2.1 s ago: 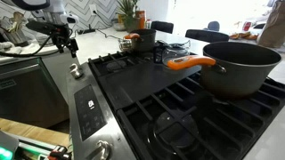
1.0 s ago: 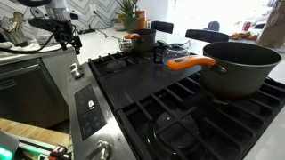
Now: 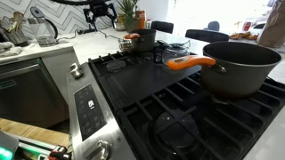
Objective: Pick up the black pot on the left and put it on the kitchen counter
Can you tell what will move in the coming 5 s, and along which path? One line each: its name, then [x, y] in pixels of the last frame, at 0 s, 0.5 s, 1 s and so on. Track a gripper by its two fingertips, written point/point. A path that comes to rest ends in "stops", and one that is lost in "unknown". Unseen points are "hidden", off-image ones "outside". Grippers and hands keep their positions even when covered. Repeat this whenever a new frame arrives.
small black pot with orange handle: [143, 40] [143, 40] [143, 40] [143, 40] [143, 40] [143, 40] [143, 40] [143, 40] [143, 40] [143, 34] [142, 26]
gripper: [115, 29]/[98, 32] [116, 28]/[100, 31] [119, 25]/[103, 30] [135, 25]/[121, 31] [140, 32]/[126, 37] [139, 34]/[125, 38] [136, 35]/[126, 38] [133, 38]/[129, 39] [132, 37]/[131, 37] [133, 33]/[133, 33] [130, 24]/[130, 25]

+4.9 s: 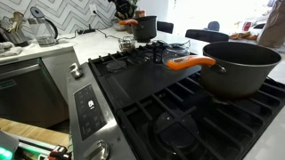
small black pot with orange handle: [143, 28] [131, 13] [110, 8] [105, 11] [101, 13] [95, 17] [86, 25] [89, 30] [91, 32] [91, 34] [91, 35]
gripper: [131, 26]/[131, 26] [120, 12]/[120, 13] [100, 8]/[99, 8] [94, 10]/[94, 11] [95, 10]/[94, 11] [84, 15]/[84, 16] [79, 24]/[79, 24] [84, 29]/[84, 29] [86, 31]/[86, 31] [86, 33]/[86, 33] [87, 34]/[86, 34]

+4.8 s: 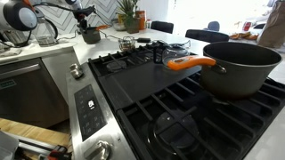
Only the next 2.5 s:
gripper: [86, 33]/[86, 34] [87, 35]/[86, 35] [87, 32]/[86, 34] [86, 24]/[82, 28] [91, 13]/[83, 17] [95, 10]/[84, 13]

